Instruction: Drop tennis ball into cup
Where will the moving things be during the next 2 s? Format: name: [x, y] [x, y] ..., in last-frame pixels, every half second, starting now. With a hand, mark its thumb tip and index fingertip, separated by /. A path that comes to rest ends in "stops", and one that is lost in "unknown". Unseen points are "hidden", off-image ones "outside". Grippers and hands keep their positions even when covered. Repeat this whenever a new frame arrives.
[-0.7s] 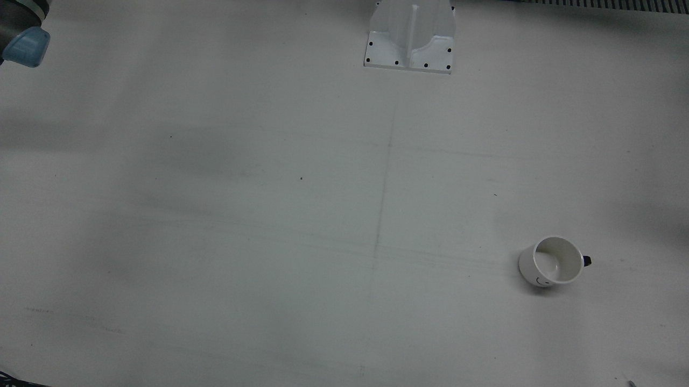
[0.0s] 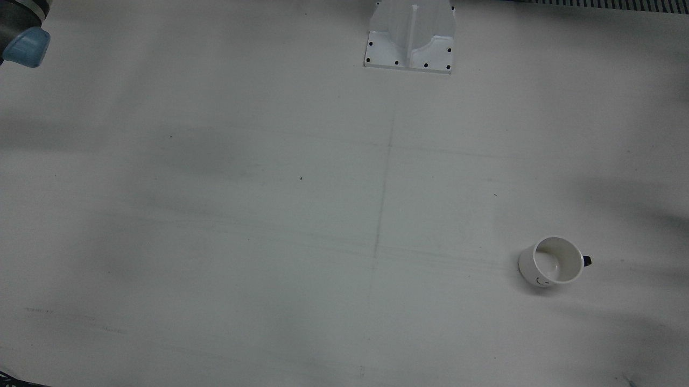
black and white robot hand: outside outside outside [590, 203]/[566, 281] [599, 209]/[584, 319]

